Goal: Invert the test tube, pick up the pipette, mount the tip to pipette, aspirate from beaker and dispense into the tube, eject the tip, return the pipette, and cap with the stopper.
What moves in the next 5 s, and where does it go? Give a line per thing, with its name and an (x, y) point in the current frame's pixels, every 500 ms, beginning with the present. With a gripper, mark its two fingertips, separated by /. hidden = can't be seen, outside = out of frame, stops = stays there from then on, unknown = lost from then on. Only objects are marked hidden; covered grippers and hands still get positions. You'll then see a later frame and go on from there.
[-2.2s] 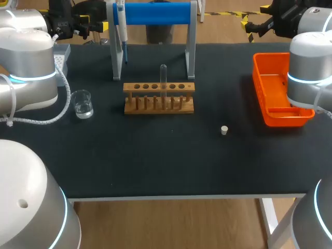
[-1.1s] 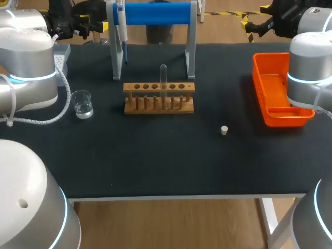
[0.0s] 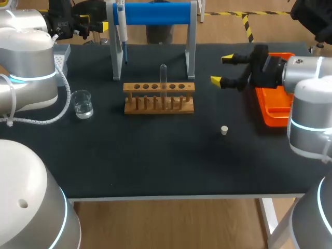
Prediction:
robot's left gripper: (90, 18)/(107, 24) (90, 18)/(106, 24) (90, 18)/(106, 24) (96, 30)/(113, 40) (110, 64)/(126, 77) (114, 73)/(130, 88) (116, 75)/(130, 91) stops
robot's right gripper: (210, 78)/(220, 61) (210, 93)/(217, 74) (211, 95)/(218, 76) (211, 95)/(218, 76) (211, 95)/(218, 76) (211, 95)/(218, 76) (211, 95)/(218, 76) (205, 97)/(210, 76) (191, 89)/(190, 69) (177, 83)/(174, 66) (170, 83)/(166, 66)

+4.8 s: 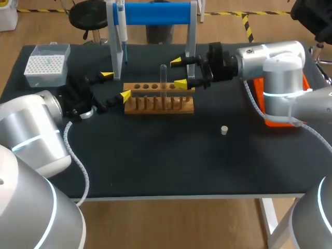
clear glass test tube: (163, 87) (163, 87) (163, 87) (163, 87) (163, 87) (163, 86) (163, 85) (163, 84) (164, 82) (164, 77) (165, 73)
robot's right gripper: (173, 83)/(169, 66) (166, 83)/(163, 66) (162, 83)/(160, 66) (159, 84)/(157, 67) (157, 81)/(156, 71) (156, 79)/(155, 72) (156, 77)/(156, 73) (156, 76)/(155, 72) (157, 73)/(156, 69) (156, 68)/(156, 64) (157, 63)/(157, 58)

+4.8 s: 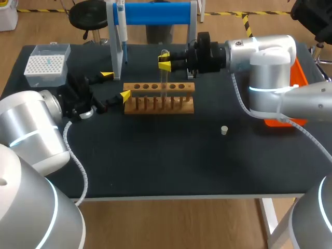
clear glass test tube: (164, 74) (167, 71) (170, 72) (174, 73) (178, 76) (180, 79) (182, 79) (182, 78) (183, 78) stops
robot's right gripper: (157, 65)/(156, 61) (159, 61)/(159, 57) (166, 63)/(165, 58) (166, 62)/(166, 58) (171, 58)/(171, 57) (172, 59)/(172, 61) (174, 58)/(174, 63) stops

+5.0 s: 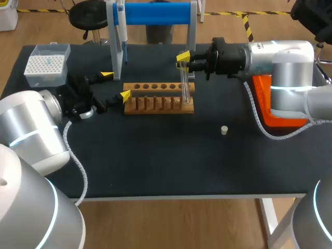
robot's left gripper: (114, 75)/(129, 91) (120, 68)/(134, 87) (124, 65)/(134, 93) (131, 67)/(136, 96) (148, 75)/(149, 97) (158, 77)/(158, 96) (175, 79)/(173, 99) (188, 78)/(185, 98) (190, 80)/(188, 96) (194, 83)/(192, 94) (194, 84)/(192, 93)

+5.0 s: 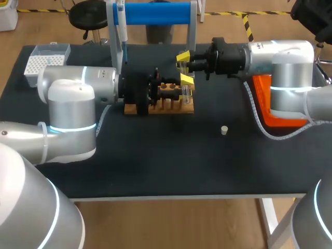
robot's right gripper: (175, 59)/(175, 64) (175, 59)/(175, 64) (175, 57)/(175, 66) (176, 51)/(174, 72) (206, 60)/(205, 70) (207, 83)/(209, 77) (205, 94)/(209, 77) (196, 94)/(204, 78) (188, 96)/(197, 80) (183, 99)/(192, 83) (178, 100)/(187, 82)

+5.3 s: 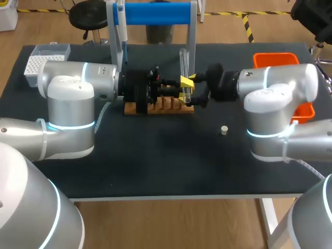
clear glass test tube: (185, 76) (185, 76) (185, 76) (185, 76) (185, 76) (185, 76) (185, 74) (184, 65) (182, 57) (174, 58) (168, 59)
robot's left gripper: (193, 87)/(193, 91) (193, 87)/(193, 91) (193, 87)/(193, 91) (193, 87)/(193, 91) (193, 87)/(193, 91) (193, 87)/(193, 91) (193, 87)/(193, 91) (192, 65)/(192, 71) (191, 55)/(191, 62) (189, 53)/(189, 59) (176, 44)/(177, 49)

